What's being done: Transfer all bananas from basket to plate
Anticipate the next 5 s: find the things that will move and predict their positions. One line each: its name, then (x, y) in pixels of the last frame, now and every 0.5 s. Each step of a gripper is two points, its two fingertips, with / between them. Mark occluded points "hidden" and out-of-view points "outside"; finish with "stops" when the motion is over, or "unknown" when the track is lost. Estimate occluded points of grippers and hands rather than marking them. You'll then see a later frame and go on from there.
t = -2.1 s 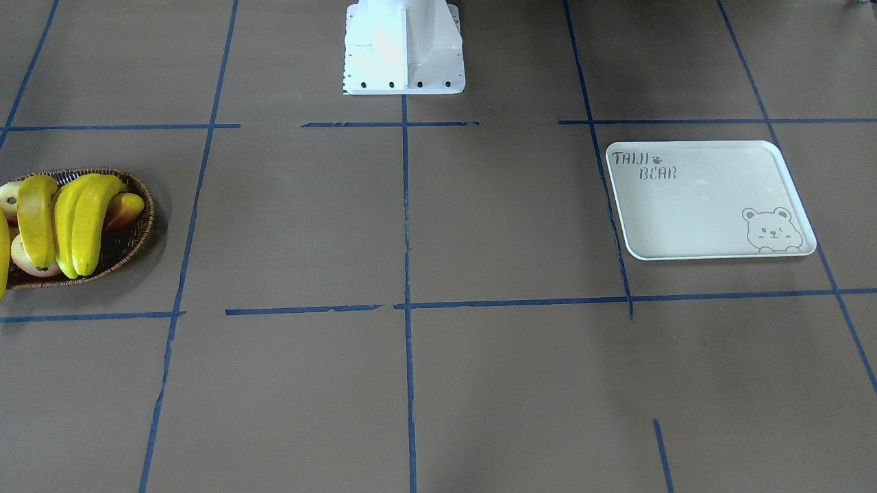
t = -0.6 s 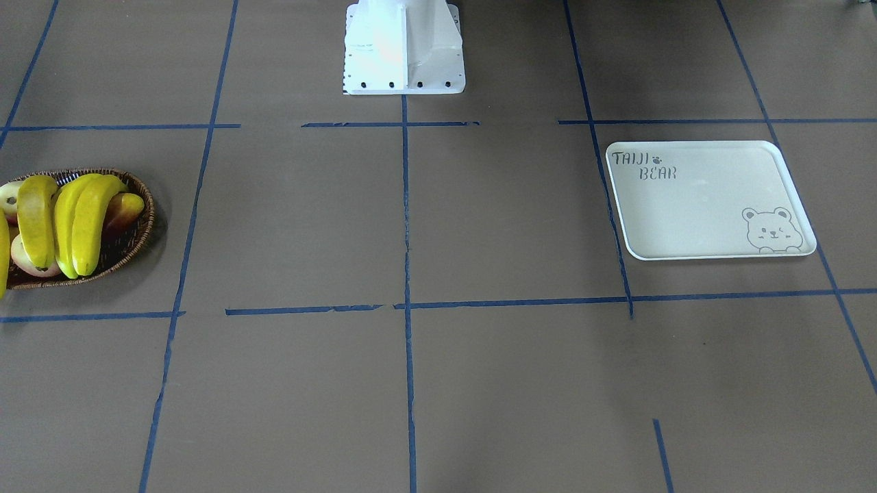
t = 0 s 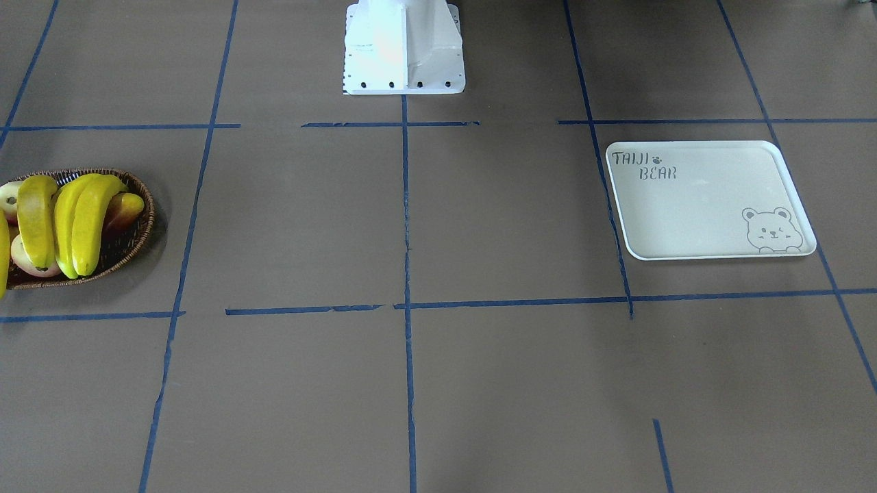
robot's right gripper: outside outside outside outside outside outside (9, 205)/outside (12, 212)/outside stops

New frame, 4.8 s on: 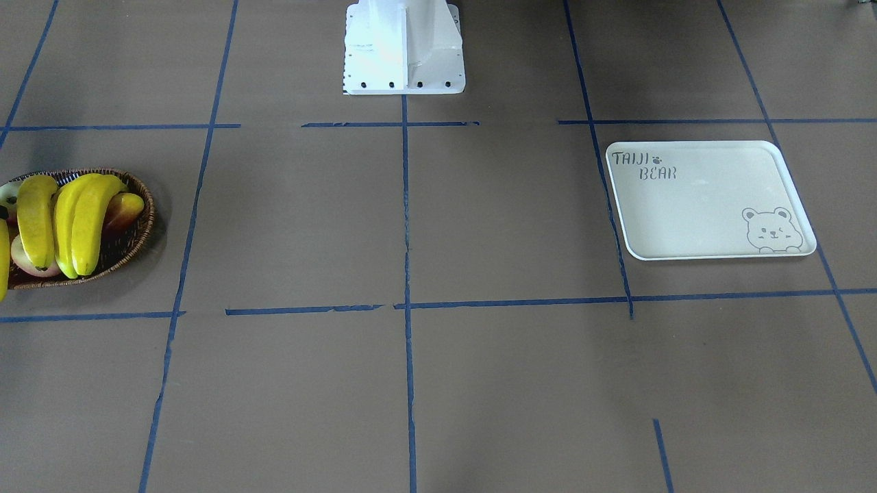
long yellow banana: (1, 252) hidden hidden hidden hidden hidden (181, 234) (259, 193) (336, 153) (395, 121) (404, 110)
robot's left gripper: outside outside outside outside outside outside outside/(851, 179) (815, 214)/(776, 211) (693, 203)/(662, 199) (588, 166)/(562, 159) (484, 139)/(459, 127)
robot's right gripper: (9, 213)/outside (6, 216)/outside (4, 216)/outside outside outside (72, 203)/(47, 219) (225, 183)/(199, 195) (344, 135)/(319, 145) (405, 96)/(383, 110) (423, 76)/(401, 92) (432, 61)/(412, 79)

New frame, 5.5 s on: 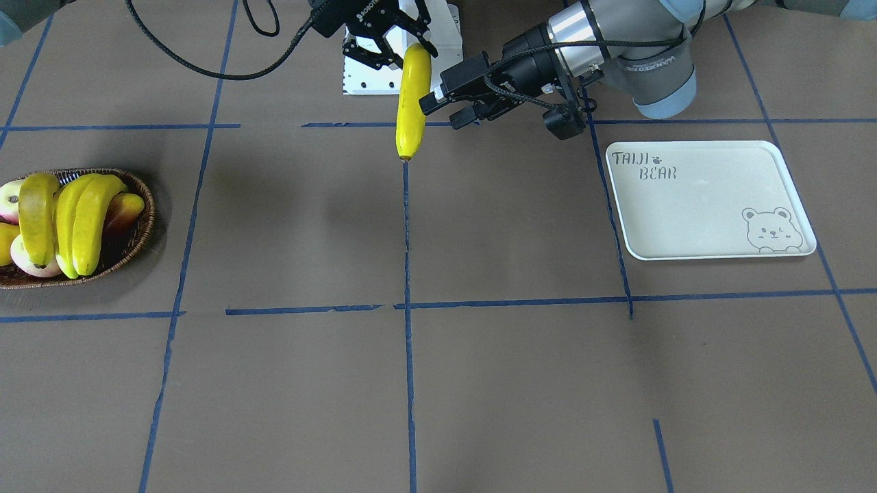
long yellow banana: (412, 100) (414, 98) (415, 97) (416, 96) (417, 96) (436, 109) (474, 137) (554, 155) (644, 171) (734, 187) (773, 195)
robot's left gripper: (450, 123)/(422, 108) (426, 116)/(398, 102) (421, 113)/(392, 98) (415, 113)/(394, 103) (410, 112)/(396, 105) (411, 113)/(398, 106) (454, 145)/(441, 140) (603, 186)/(591, 182) (705, 184)/(690, 181) (752, 196)/(733, 196) (775, 203)/(755, 206)
robot's right gripper: (435, 56)/(415, 74) (436, 53)/(416, 71) (437, 52)/(417, 70) (437, 51)/(417, 70) (438, 49)/(417, 69) (443, 32)/(401, 72) (426, 39)/(383, 78) (381, 78)/(336, 111) (340, 111)/(294, 137) (334, 115)/(287, 140) (316, 123)/(269, 146)

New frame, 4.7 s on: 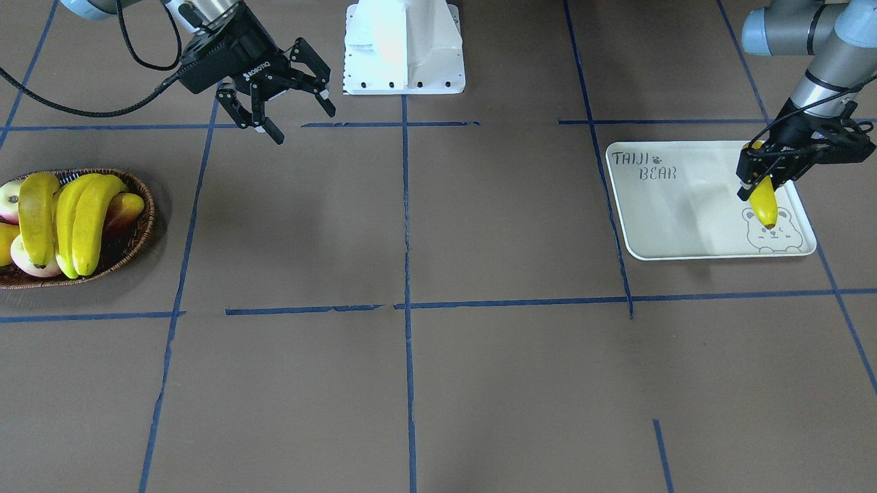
long yellow banana: (762, 192) (777, 196) (792, 200) (780, 200) (766, 201) (749, 204) stops
robot's left gripper: (760, 198)/(740, 199) (781, 204)/(761, 207) (794, 207)/(772, 210) (787, 208)/(765, 211) (776, 206)/(749, 209) (785, 200)/(741, 204) (773, 190)/(729, 191) (758, 164)/(712, 168) (692, 163)/(650, 167) (651, 160)/(610, 165) (646, 160)/(605, 164)
robot's right gripper: (332, 116)/(284, 141) (311, 125)/(263, 148) (308, 126)/(260, 149) (306, 126)/(258, 149) (304, 127)/(256, 150) (304, 127)/(256, 149) (251, 141)/(199, 160) (153, 161)/(96, 176) (90, 162)/(30, 175) (60, 178)/outside (50, 187)/outside

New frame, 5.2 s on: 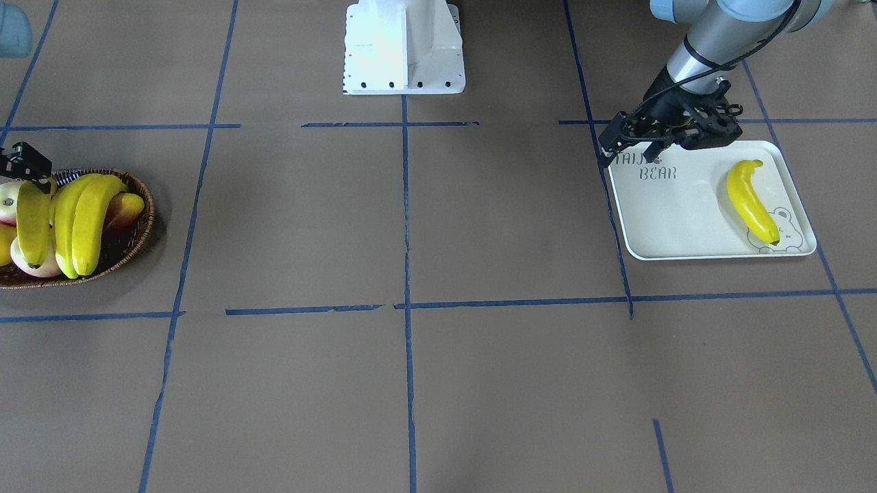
thick yellow banana: (34, 220) (35, 220) (37, 220) (37, 220) (37, 219) (33, 219) (22, 208) (11, 195) (47, 185) (158, 177) (261, 140)
robot's left gripper: (645, 160)/(603, 164) (645, 160)/(604, 165) (644, 160)/(603, 165) (644, 160)/(603, 164) (643, 160)/(602, 164) (643, 160)/(602, 164) (642, 160)/(601, 164) (641, 160)/(600, 164) (636, 160)/(594, 164) (591, 159)/(551, 162) (517, 135)/(482, 130)
robot's right gripper: (49, 189)/outside (54, 191)/outside (58, 192)/(1, 201) (61, 192)/(8, 200) (61, 192)/(13, 200) (54, 194)/(25, 199) (44, 190)/(18, 193) (7, 170)/outside (52, 157)/(25, 166) (176, 145)/(152, 157) (276, 108)/(253, 120)

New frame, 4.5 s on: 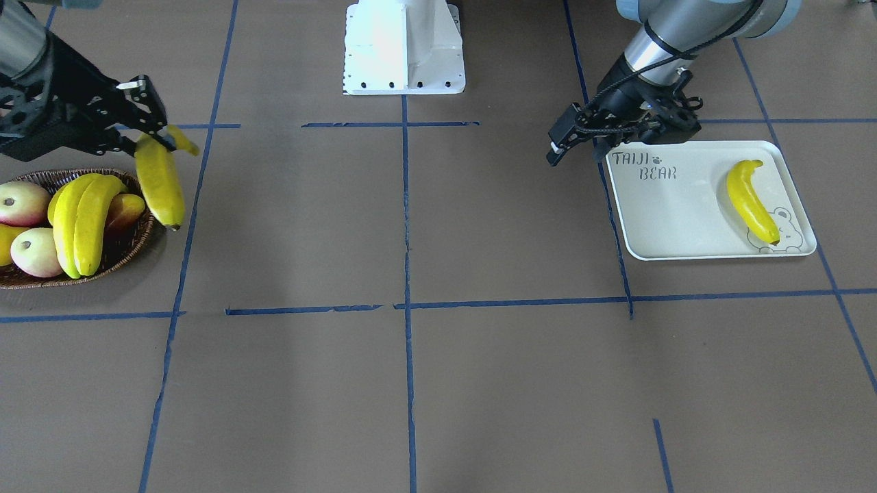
thick yellow banana: (160, 177) (264, 139) (315, 119) (353, 103) (367, 98) (368, 96) (369, 95) (370, 95) (370, 92) (389, 103) (413, 117)
robot's left gripper: (589, 159)/(549, 161) (516, 134)/(481, 129) (455, 117)/(423, 103) (421, 107)/(389, 89) (407, 108)/(374, 89) (394, 110)/(361, 92) (391, 116)/(358, 100) (380, 118)/(359, 107) (373, 114)/(360, 107) (374, 115)/(362, 109) (379, 120)/(366, 115)
robot's right gripper: (180, 144)/(156, 156) (278, 107)/(255, 120) (320, 84)/(298, 99) (360, 75)/(340, 91) (369, 71)/(349, 87) (370, 68)/(350, 84) (370, 66)/(350, 83) (370, 66)/(351, 83) (370, 63)/(350, 80) (375, 51)/(338, 83) (376, 43)/(329, 82)

